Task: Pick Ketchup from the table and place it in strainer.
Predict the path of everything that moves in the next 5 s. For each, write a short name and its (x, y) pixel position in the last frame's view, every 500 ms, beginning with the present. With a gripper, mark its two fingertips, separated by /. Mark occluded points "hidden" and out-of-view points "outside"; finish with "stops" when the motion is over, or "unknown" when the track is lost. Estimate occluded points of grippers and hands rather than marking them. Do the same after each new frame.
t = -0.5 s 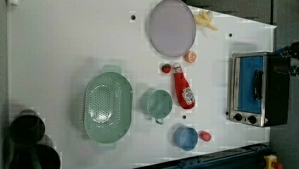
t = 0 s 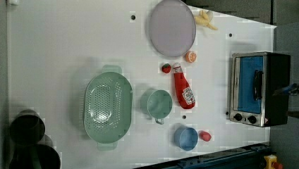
red ketchup bottle: (184, 89) (184, 89) (184, 89) (184, 89) (184, 89) (184, 89) (184, 88) (201, 90) (222, 93) (200, 99) (174, 105)
black robot gripper: (273, 94)/(285, 91) (249, 91)/(262, 89) (226, 87)/(240, 87) (207, 87)/(221, 87) (193, 90)/(207, 90) (180, 93)/(194, 93) (178, 93)/(190, 93) (194, 95)/(205, 95) (215, 99)/(227, 99) (193, 105)/(205, 105) (165, 112)/(178, 111)

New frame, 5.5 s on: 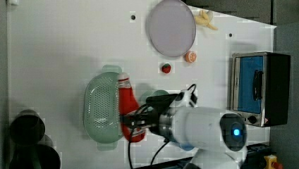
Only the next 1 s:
red ketchup bottle: (130, 111) (113, 112) (106, 109)
black robot gripper: (120, 119)/(135, 119) (104, 120)/(120, 120) (102, 119)/(120, 119)

